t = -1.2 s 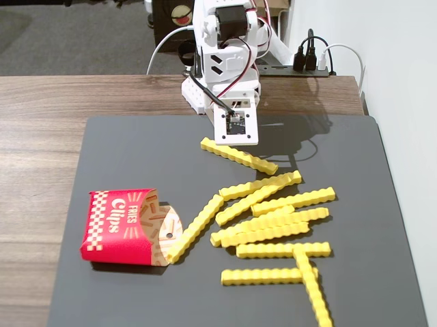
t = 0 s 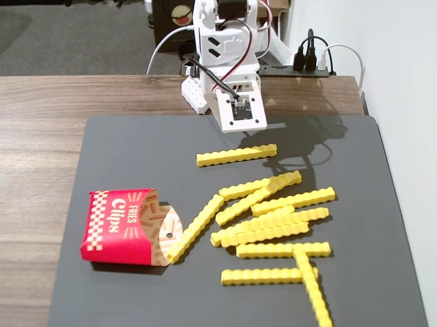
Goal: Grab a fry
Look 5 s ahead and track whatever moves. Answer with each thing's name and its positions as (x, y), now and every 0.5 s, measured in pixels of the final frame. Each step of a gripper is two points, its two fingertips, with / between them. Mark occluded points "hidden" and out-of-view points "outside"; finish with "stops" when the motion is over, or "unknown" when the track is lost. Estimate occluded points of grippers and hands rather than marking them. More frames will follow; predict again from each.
yellow crinkle-cut toy fry: (236, 155) (236, 155) (236, 155) (236, 155) (235, 155) (235, 155) (240, 164) (250, 166) (255, 160) (255, 157) (256, 155)
gripper: (226, 130)/(226, 130) (227, 125)/(227, 125) (211, 145)/(211, 144) (209, 170)/(217, 156) (211, 174)/(214, 159) (210, 166)/(214, 151) (210, 170)/(211, 166) (212, 168)/(213, 165) (233, 146)/(236, 143) (250, 135)/(255, 134) (251, 135)/(256, 135)

